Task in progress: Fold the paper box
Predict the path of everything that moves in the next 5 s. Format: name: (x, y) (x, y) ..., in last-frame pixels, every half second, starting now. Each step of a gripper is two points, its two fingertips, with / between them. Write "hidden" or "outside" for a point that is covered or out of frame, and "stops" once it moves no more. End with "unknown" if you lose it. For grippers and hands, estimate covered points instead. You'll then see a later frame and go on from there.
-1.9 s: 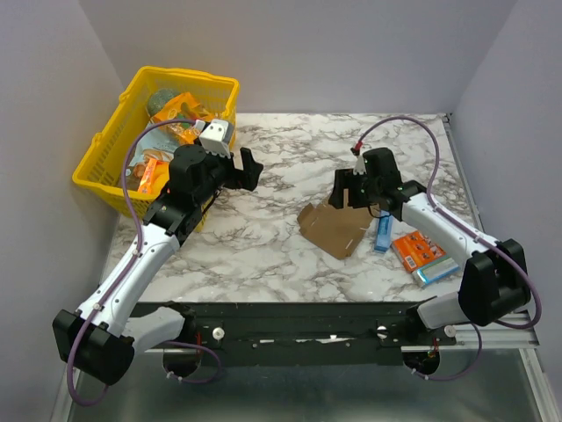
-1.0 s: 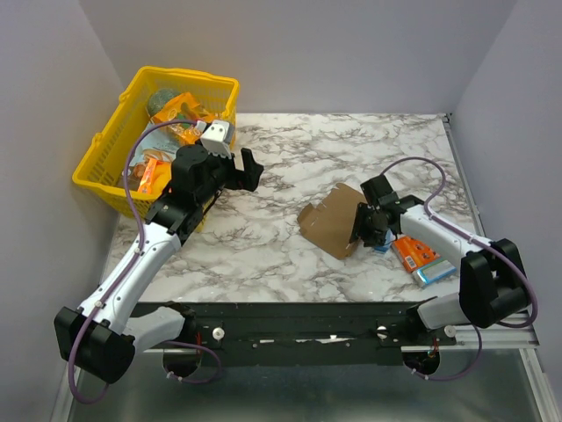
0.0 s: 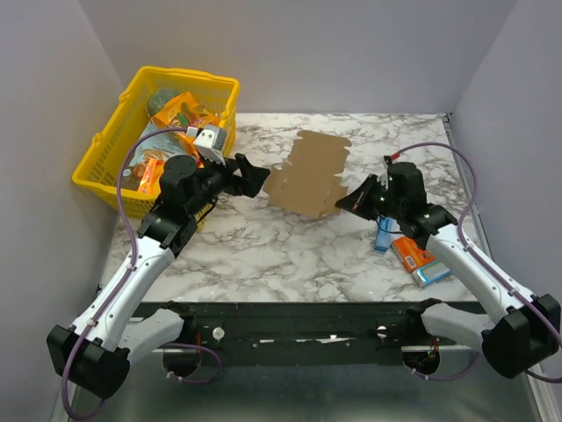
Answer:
brown cardboard box blank: (308, 174) (322, 141) (327, 134) (321, 138) (317, 169) (314, 220) (311, 261) (304, 270) (300, 263) (299, 256) (299, 255)
orange snack packet: (418, 251) (418, 251) (418, 251) (418, 251) (418, 251) (418, 251) (418, 251) (425, 247) (428, 241) stops
robot's left gripper: (243, 162)/(268, 169) (280, 175)/(295, 174) (304, 169)/(312, 168) (311, 162)/(311, 162) (286, 190)/(286, 190) (288, 252)/(288, 252) (288, 256)/(288, 256) (285, 237)/(293, 255) (252, 187)/(274, 201) (259, 213)/(272, 219) (269, 221)/(276, 223)
robot's right gripper: (338, 204)/(338, 204) (347, 177)/(347, 177) (348, 179)/(348, 179) (345, 187)/(347, 189) (344, 187)/(362, 178) (311, 218)/(324, 195) (307, 237)/(316, 217) (312, 224)/(312, 224) (327, 228)/(327, 228) (331, 226)/(331, 226) (332, 225)/(332, 225)

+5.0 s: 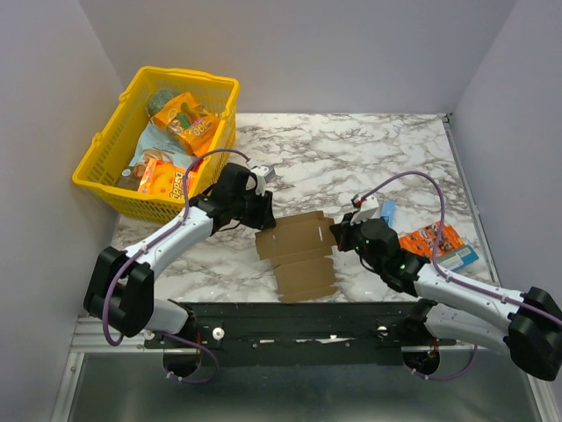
brown cardboard box blank: (299, 255) (299, 255) (292, 266) (293, 270) (292, 272) (292, 271) (290, 266) (289, 259) stops
robot's left gripper: (269, 221)/(276, 223) (271, 222)/(275, 223) (275, 227)/(275, 227) (280, 230)/(280, 230) (280, 232)/(280, 232) (277, 225)/(283, 234) (261, 209)/(282, 220) (264, 247)/(278, 249) (277, 255)/(277, 255) (282, 254)/(282, 254) (276, 248)/(282, 249)
robot's right gripper: (332, 225)/(332, 225) (332, 226)/(332, 226) (320, 223)/(340, 215) (302, 239)/(312, 224) (301, 240)/(303, 237) (301, 238)/(301, 238) (307, 238)/(307, 238) (316, 229)/(316, 229) (306, 228)/(306, 228) (295, 239)/(295, 239) (297, 238)/(297, 238)

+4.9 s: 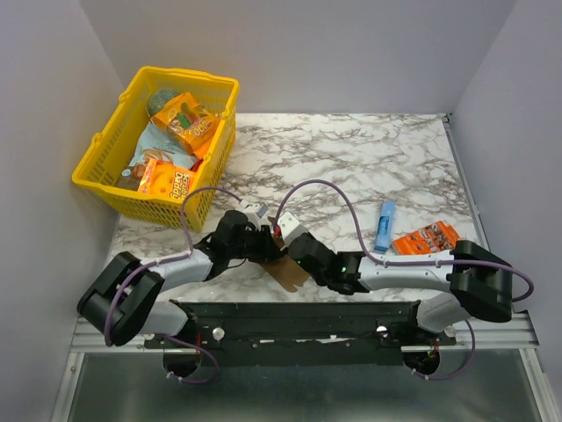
robot's left gripper: (278, 252)/(283, 253) (269, 232)/(281, 233) (278, 216)/(289, 215) (283, 220)/(292, 219) (281, 223)/(289, 222) (283, 225)/(287, 224) (286, 223)/(292, 222) (263, 224)/(280, 225) (272, 228)/(286, 232) (276, 229)/(289, 234) (284, 232)/(293, 235)
robot's right gripper: (296, 238)/(296, 238) (297, 238)/(297, 238) (297, 239)/(297, 239) (297, 239)/(297, 239) (297, 239)/(297, 239) (297, 239)/(297, 239) (298, 239)/(298, 239) (313, 233)/(313, 233) stops

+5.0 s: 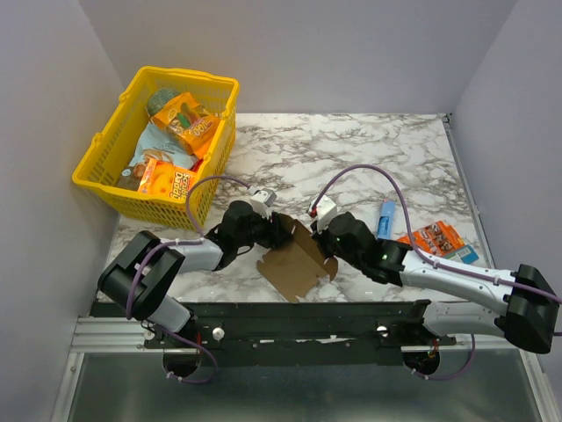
robot's left gripper: (284, 232)/(293, 235) (297, 242)/(302, 245) (295, 240)/(302, 244) (260, 220)/(275, 222) (264, 207)/(279, 207) (275, 206)/(288, 209) (279, 218)/(289, 222) (282, 221)/(290, 226) (283, 222)/(290, 227) (288, 226)/(293, 231) (293, 229)/(297, 232)

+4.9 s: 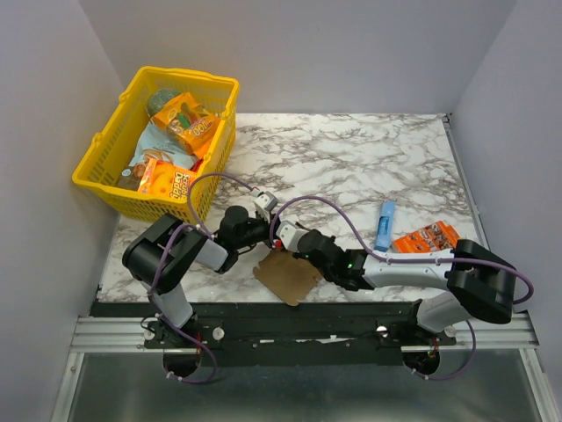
brown cardboard box blank: (292, 268) (292, 267) (294, 266) (296, 262) (297, 262) (298, 261) (311, 256) (317, 249) (319, 245) stops
robot's left gripper: (293, 229)/(297, 232) (295, 230)/(295, 230) (289, 232)/(289, 232) (283, 227)/(283, 227) (282, 228)/(282, 228) (283, 229)/(283, 229) (279, 230)/(289, 234) (276, 227)/(296, 239) (263, 237)/(283, 247) (280, 242)/(290, 249) (275, 232)/(289, 243)
robot's right gripper: (311, 234)/(311, 234) (311, 234)/(311, 234) (309, 231)/(327, 217) (308, 227)/(331, 232) (300, 227)/(310, 242) (307, 219)/(313, 232) (307, 221)/(307, 221) (306, 220)/(306, 220) (309, 220)/(309, 220) (312, 222)/(312, 222) (314, 221)/(314, 221)

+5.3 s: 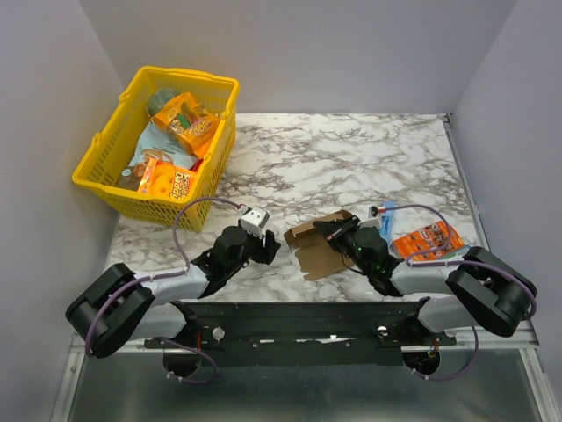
robot's left gripper: (265, 235)/(280, 243) (274, 234)/(288, 242) (287, 236)/(295, 243) (296, 235)/(301, 240) (295, 230)/(301, 234) (293, 225)/(295, 226) (292, 222)/(294, 223) (291, 220)/(292, 220) (271, 223)/(291, 230) (264, 233)/(287, 244) (285, 229)/(304, 239)

